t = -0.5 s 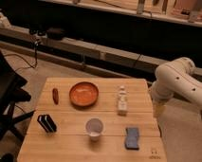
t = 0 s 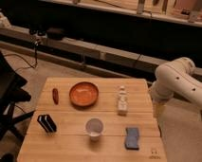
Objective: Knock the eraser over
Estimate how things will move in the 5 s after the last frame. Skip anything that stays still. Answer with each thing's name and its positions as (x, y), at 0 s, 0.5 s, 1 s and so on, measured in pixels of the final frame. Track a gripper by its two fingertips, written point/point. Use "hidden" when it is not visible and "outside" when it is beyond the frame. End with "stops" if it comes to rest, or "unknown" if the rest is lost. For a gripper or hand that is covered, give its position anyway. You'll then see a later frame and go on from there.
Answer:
robot's right gripper: (154, 116)/(148, 93) (154, 116)/(148, 93) (154, 116)/(148, 93) (153, 116)/(147, 93) (148, 115)/(142, 92) (143, 114)/(138, 92) (140, 114)/(134, 92) (137, 113)/(130, 91) (133, 112)/(126, 90) (129, 110)/(121, 89) (124, 109)/(115, 88)

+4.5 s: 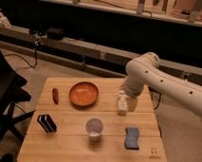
robot's right gripper: (129, 110)/(121, 89) (124, 109)/(115, 88) (121, 108)/(111, 87) (116, 106)/(105, 87) (112, 107)/(100, 88) (107, 108)/(93, 90) (104, 110)/(90, 92) (100, 112)/(86, 94) (96, 114)/(81, 96) (92, 116)/(76, 98) (89, 117)/(73, 100)

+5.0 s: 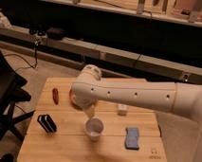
robot's right gripper: (89, 117)/(73, 100) (84, 118)/(67, 102) (80, 120)/(63, 104) (76, 121)/(60, 107) (71, 121)/(59, 109) (64, 118)/(59, 113) (61, 119)/(56, 114) (59, 119)/(55, 115) (59, 119)/(55, 114) (60, 118)/(56, 113) (59, 117)/(56, 112)

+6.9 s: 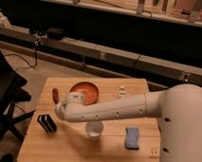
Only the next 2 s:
black eraser with white stripes: (47, 124) (47, 124) (46, 124) (47, 125) (45, 128)
robot's right gripper: (57, 116)/(54, 111) (56, 116)/(53, 111) (52, 119)/(48, 113) (51, 123)/(44, 115) (54, 130)/(39, 113)

